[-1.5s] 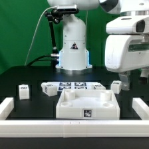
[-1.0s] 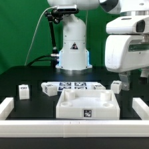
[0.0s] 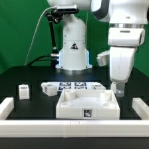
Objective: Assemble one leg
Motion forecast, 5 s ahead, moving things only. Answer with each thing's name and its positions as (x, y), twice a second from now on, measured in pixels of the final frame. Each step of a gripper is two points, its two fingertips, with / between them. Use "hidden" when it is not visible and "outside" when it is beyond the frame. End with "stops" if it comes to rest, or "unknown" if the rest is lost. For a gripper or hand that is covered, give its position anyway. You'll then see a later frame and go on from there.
white square tabletop: (88, 104) (88, 104) (88, 104) (88, 104) (88, 104) (88, 104) (88, 104) (88, 105) (90, 106) (95, 107) (109, 111)
gripper: (121, 95)/(123, 88) (115, 96)/(115, 89) (102, 95)/(102, 87) (97, 96)/(97, 89) (85, 95)/(87, 87) (85, 98)/(85, 89) (83, 101)/(82, 92) (83, 98)/(82, 95) (83, 97)/(83, 96) (85, 98)/(85, 97) (97, 103)/(96, 102)

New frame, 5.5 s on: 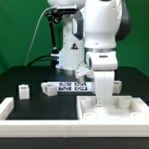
gripper: (99, 104)/(98, 102) (100, 108)/(97, 99) (100, 107)/(97, 99) (99, 84)/(99, 78) (95, 84)/(101, 79) (87, 85)/(104, 82) (99, 83)/(120, 82) (102, 82)/(122, 82) (103, 80)/(122, 80) (104, 80)/(123, 80) (107, 78)/(126, 79)

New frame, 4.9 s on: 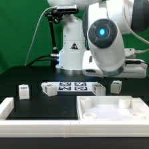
white table leg with tags: (116, 87) (116, 87) (116, 87) (116, 87) (115, 85) (116, 68) (117, 67) (113, 69) (116, 70) (127, 75) (133, 79)
gripper: (107, 78)/(125, 79) (108, 84)/(127, 85) (108, 86)/(126, 87) (113, 86)/(121, 87) (112, 84)/(120, 85) (113, 64)/(122, 64) (114, 68)/(123, 67) (106, 68)/(116, 68) (109, 69)/(119, 68) (125, 74)/(136, 72) (126, 74)/(137, 73)

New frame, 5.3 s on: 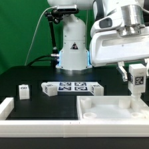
white table leg with tags: (137, 81) (138, 87) (138, 93) (138, 99) (139, 102) (139, 102) (139, 102) (139, 102) (137, 101) stops
gripper: (131, 80)/(143, 79) (132, 90)/(143, 88) (133, 95)/(145, 93) (130, 97)/(142, 96) (131, 101)/(142, 99) (124, 102)/outside (124, 98)/outside (126, 98)/outside (121, 98)/(148, 93) (128, 99)/(144, 96) (131, 99)/(144, 98)

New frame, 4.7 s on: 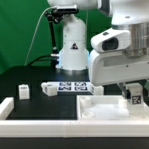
white table leg with tags: (136, 101) (137, 102) (137, 102) (139, 103) (140, 103) (140, 103) (140, 103) (139, 103) stops
gripper: (130, 98)/(142, 96) (131, 99)/(144, 99) (129, 99)/(140, 101) (129, 97)/(137, 101) (123, 96)/(145, 103) (124, 97)/outside (126, 99)/outside (133, 99)/(145, 99) (132, 99)/(145, 100) (133, 99)/(144, 102) (135, 98)/(140, 103)

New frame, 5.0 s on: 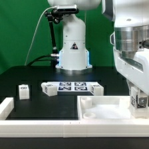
gripper: (135, 98)/(140, 103) (133, 96)/(145, 105) (129, 97)/outside (126, 99)/outside (128, 101)/outside (136, 101)/(148, 100) (133, 101)/(146, 102) (133, 100)/(143, 103) (134, 99)/(139, 103) (129, 98)/(145, 105) (126, 96)/outside

